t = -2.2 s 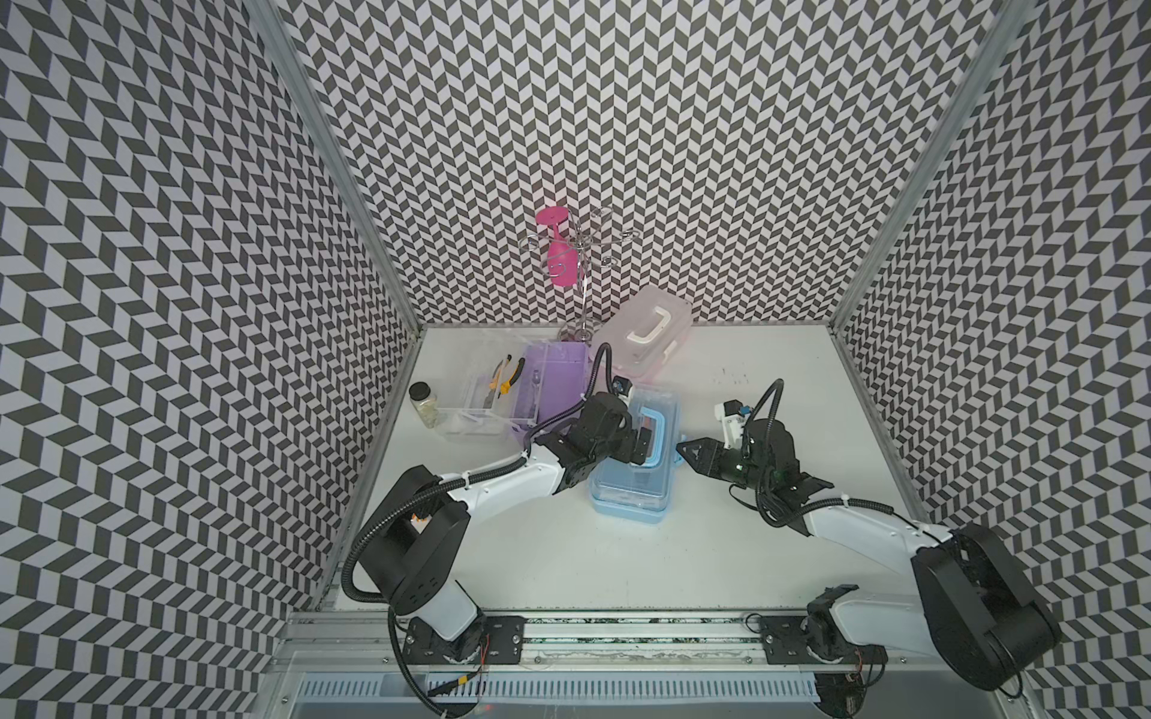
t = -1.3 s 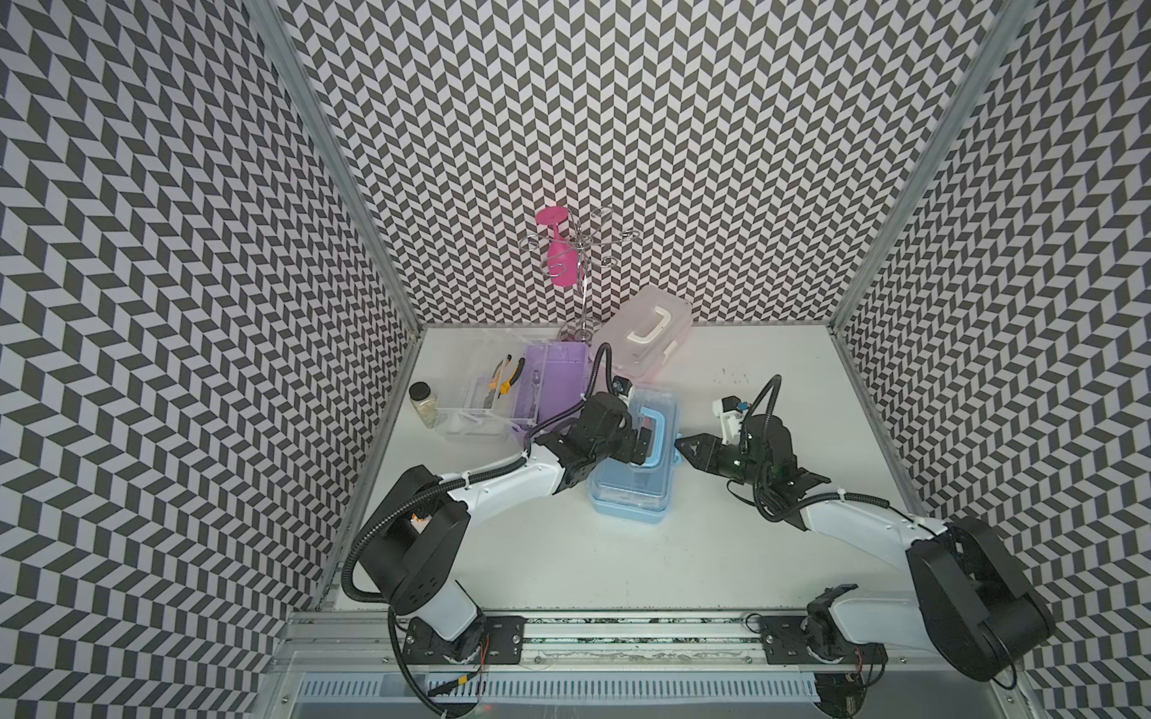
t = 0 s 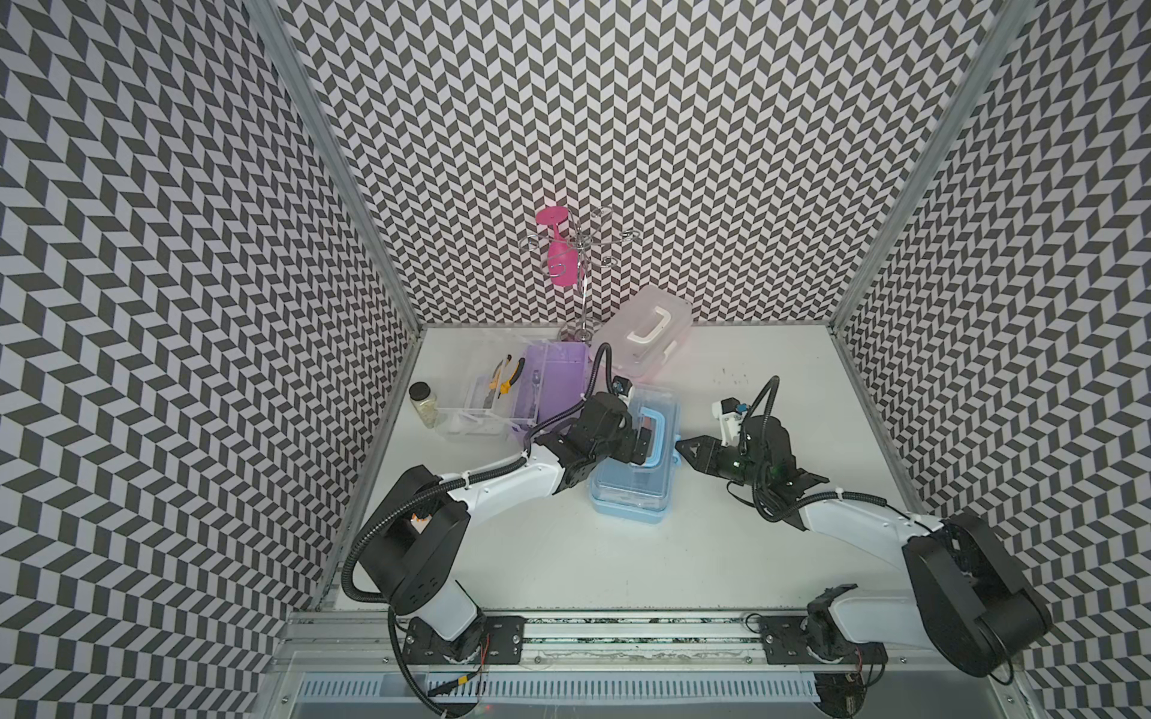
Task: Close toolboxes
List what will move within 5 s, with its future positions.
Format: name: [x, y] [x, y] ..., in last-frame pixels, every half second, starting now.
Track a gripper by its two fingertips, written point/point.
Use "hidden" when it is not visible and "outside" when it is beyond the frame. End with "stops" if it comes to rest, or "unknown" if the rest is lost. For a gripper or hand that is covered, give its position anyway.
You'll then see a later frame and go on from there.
robot's left gripper: [607, 419]/[649, 434] [607, 419]/[649, 434] [608, 419]/[649, 434] [609, 419]/[650, 433] [609, 418]/[650, 433] [609, 416]/[650, 430] [613, 411]/[654, 422] [618, 408]/[659, 419] [612, 397]/[655, 410] [566, 389]/[611, 394] [543, 393]/[588, 395]
robot's right gripper: [676, 445]/[684, 447] [676, 447]/[683, 449] [675, 451]/[680, 453] [675, 447]/[681, 449] [689, 446]/[698, 448] [676, 459]/[686, 460] [669, 464]/[678, 466] [668, 465]/[678, 468] [679, 434]/[701, 435] [661, 421]/[691, 421] [653, 419]/[686, 418]

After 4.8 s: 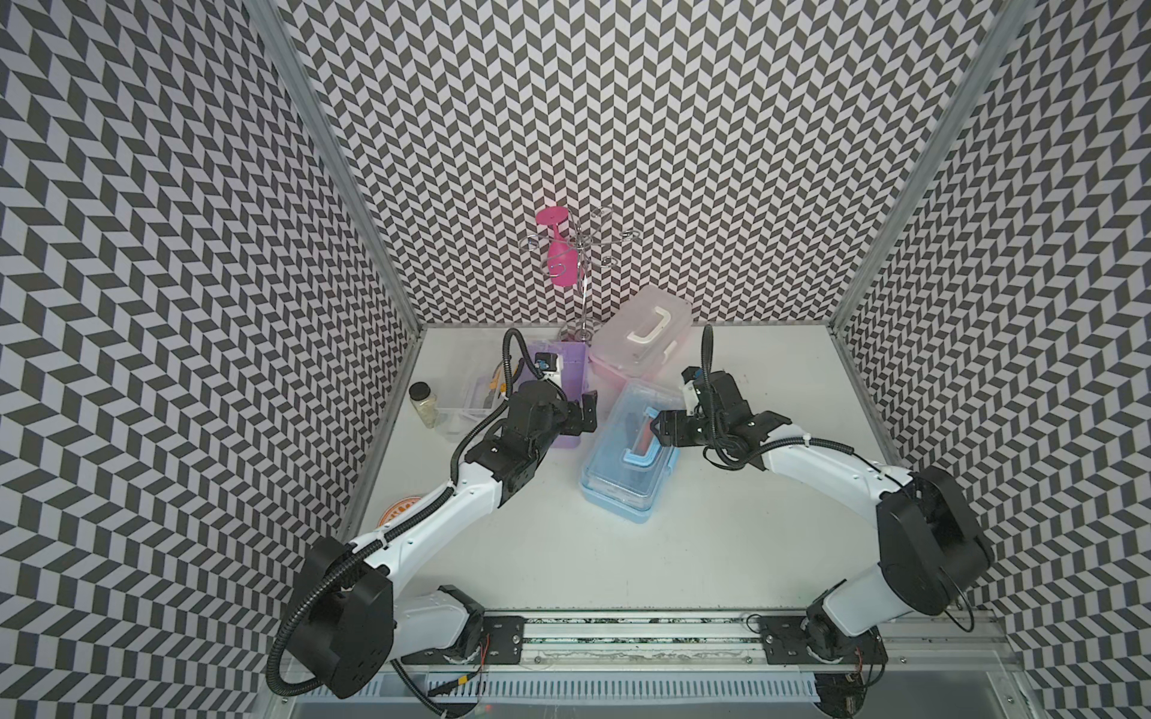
blue toolbox with clear lid: [633, 453] [663, 439] [692, 426] [723, 412] [750, 399] stops
purple toolbox with clear lid: [518, 388] [518, 388] [518, 388] [518, 388] [518, 388] [518, 388] [522, 393] [538, 407] [566, 427] [573, 436] [575, 437]
robot's left gripper: [549, 390]/[594, 393] [538, 395]/[583, 396] [533, 397]/[577, 397] [528, 399]/[572, 398] [527, 408]/[569, 405] [555, 395]/[595, 397] [583, 419]/[621, 426] [611, 451]/[650, 465] [642, 480]/[681, 503] [617, 435]/[662, 454] [519, 392]/[567, 389]
robot's right gripper: [652, 426]/[684, 424] [657, 411]/[689, 411] [696, 400]/[727, 405] [740, 380]/[771, 392] [766, 370]/[797, 385] [735, 370]/[765, 380] [699, 395]/[726, 400] [686, 400]/[711, 404] [669, 416]/[692, 418] [658, 429]/[682, 431] [633, 442]/[654, 442]

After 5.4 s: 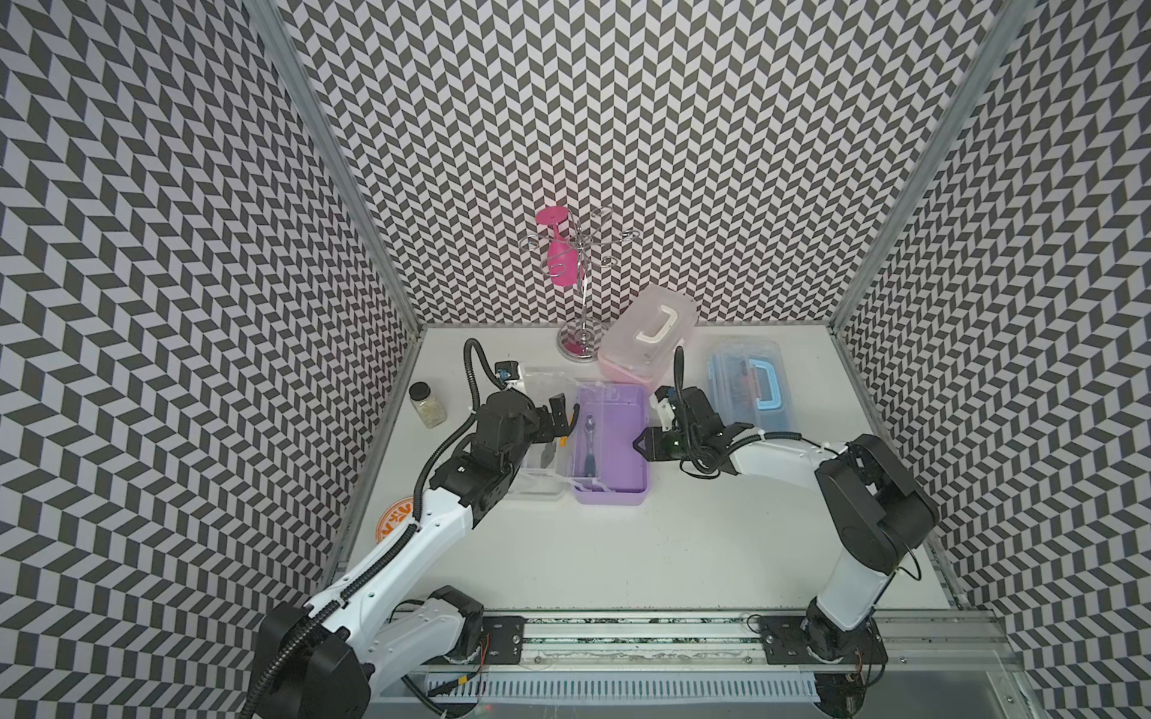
purple toolbox with clear lid: [577, 437] [593, 448] [604, 453] [606, 453] [628, 458] [634, 460] [635, 460] [626, 458] [620, 457] stops
robot's left gripper: [514, 400]/[561, 396] [510, 407]/[555, 401] [526, 415]/[568, 410] [539, 415]/[578, 412] [563, 419]/[602, 419] [569, 420]/[608, 422] [570, 420]/[608, 422] [571, 418]/[609, 419] [582, 416]/[621, 421] stops
robot's right gripper: [637, 443]/[652, 443] [658, 456]/[673, 456] [669, 460]/[693, 460] [653, 440]/[677, 441] [641, 439]/[662, 440] [661, 431]/[695, 432] [680, 458]/[717, 462] [670, 458]/[699, 463] [664, 456]/[690, 462] [665, 459]/[690, 466] [669, 449]/[691, 455]

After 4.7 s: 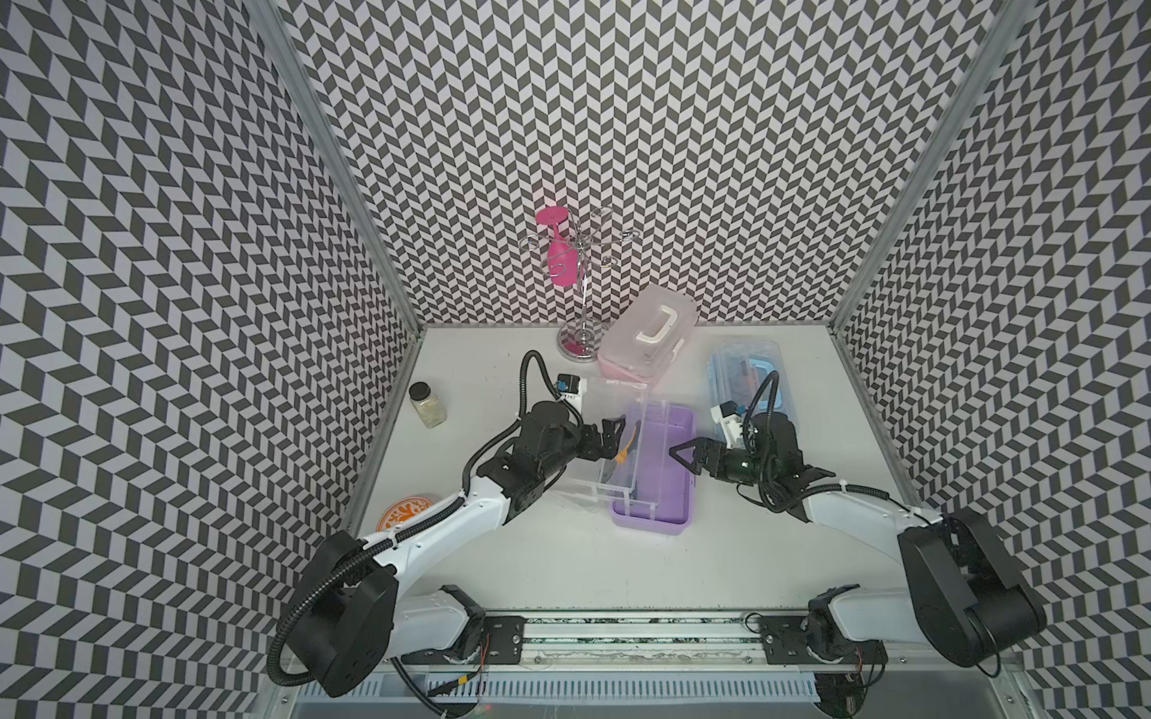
robot's left gripper: [584, 415]/[625, 422] [587, 415]/[627, 423] [591, 414]/[633, 424] [582, 414]/[627, 428] [576, 394]/[623, 407] [521, 387]/[567, 384] [539, 406]/[573, 401] [591, 405]/[622, 412] [606, 406]/[639, 414] [596, 411]/[633, 419] [586, 412]/[625, 419]
robot's right gripper: [670, 452]/[693, 459] [666, 449]/[689, 455] [661, 447]/[687, 452] [658, 445]/[685, 450] [655, 444]/[682, 448] [656, 443]/[682, 446] [656, 443]/[679, 445] [655, 448]/[675, 450] [639, 456]/[659, 457] [655, 443]/[682, 443] [667, 449]/[697, 449]

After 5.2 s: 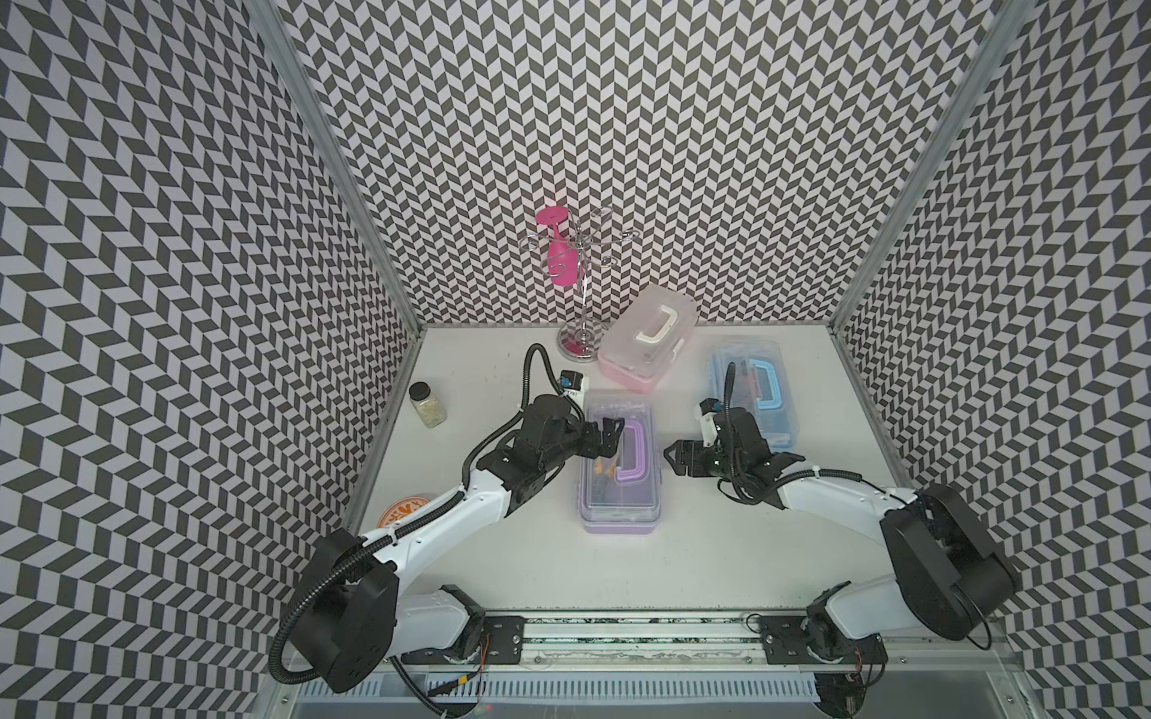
purple toolbox with clear lid: [621, 466] [606, 466] [606, 465] [608, 464] [608, 463] [609, 462] [610, 462] [610, 462] [607, 463] [597, 467] [596, 467]
robot's right gripper: [665, 453]/[694, 453] [648, 463]/[677, 461] [658, 486]/[688, 481] [645, 491]/[674, 482] [649, 481]/[680, 474] [651, 482]/[683, 475] [644, 481]/[676, 473] [653, 467]/[687, 462] [654, 454]/[689, 449] [645, 451]/[677, 445] [640, 454]/[658, 452]

